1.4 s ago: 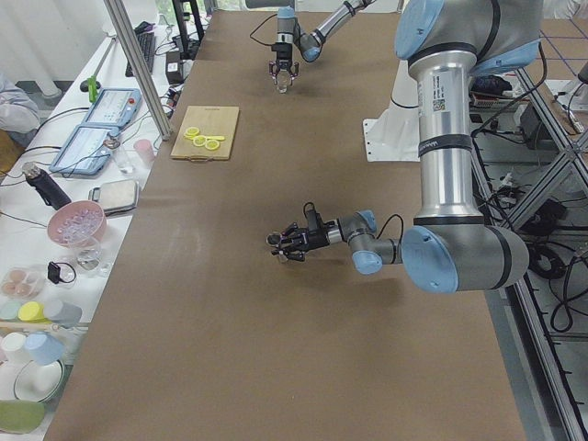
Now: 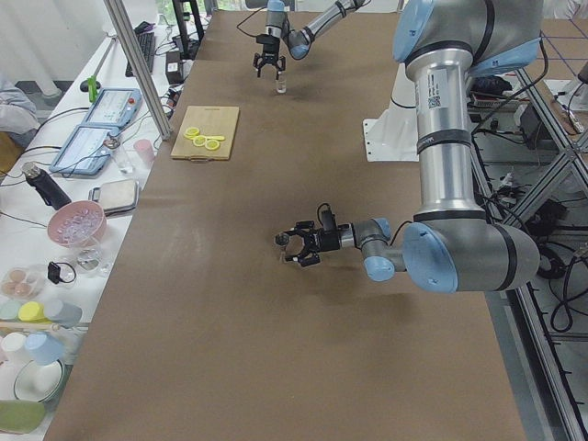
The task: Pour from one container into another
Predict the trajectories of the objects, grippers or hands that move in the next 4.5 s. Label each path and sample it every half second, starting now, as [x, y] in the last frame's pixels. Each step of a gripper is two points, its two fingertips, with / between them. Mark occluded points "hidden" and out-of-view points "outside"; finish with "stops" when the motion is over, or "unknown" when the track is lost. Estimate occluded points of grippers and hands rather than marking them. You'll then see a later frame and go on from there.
robot's left gripper: [285, 257]/[284, 235] [286, 253]/[285, 230] [289, 240]/[288, 218] [288, 208]/[286, 187] [278, 190]/[277, 171] [246, 196]/[243, 176] [217, 234]/[213, 212] [228, 291]/[227, 262] [264, 330]/[271, 296] [269, 338]/[280, 303]
robot's right gripper: [277, 82]/[260, 80] [263, 73]/[249, 70] [238, 51]/[231, 44] [239, 36]/[238, 27] [252, 26]/[251, 16] [256, 17]/[255, 7] [265, 6]/outside [281, 4]/outside stops

